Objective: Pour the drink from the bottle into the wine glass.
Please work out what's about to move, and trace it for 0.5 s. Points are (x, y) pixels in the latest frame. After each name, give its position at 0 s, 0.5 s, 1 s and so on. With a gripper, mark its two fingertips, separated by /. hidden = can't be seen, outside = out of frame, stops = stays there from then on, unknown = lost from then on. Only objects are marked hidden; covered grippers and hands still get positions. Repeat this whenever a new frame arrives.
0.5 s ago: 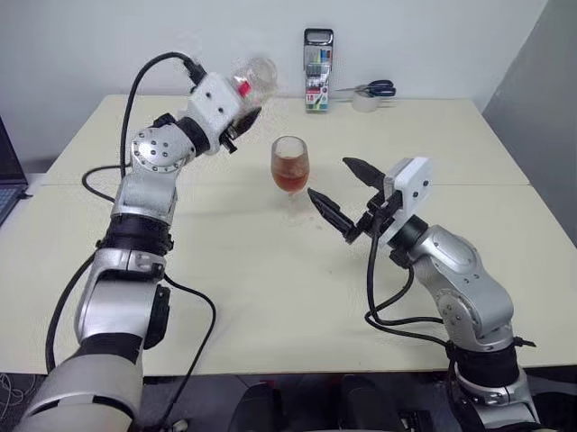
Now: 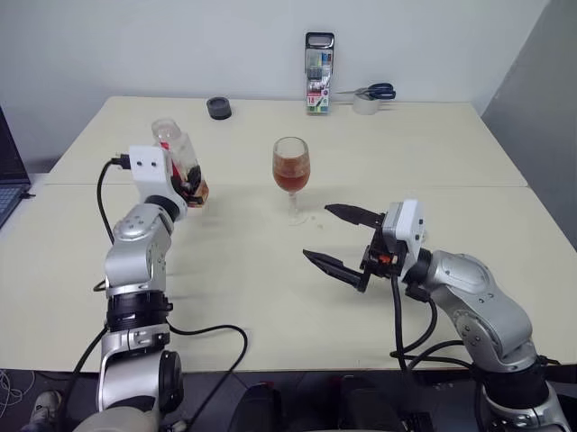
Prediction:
clear plastic bottle with red label: (182, 165) (189, 188)
left gripper: (198, 166)/(164, 167) (206, 186)/(170, 188)

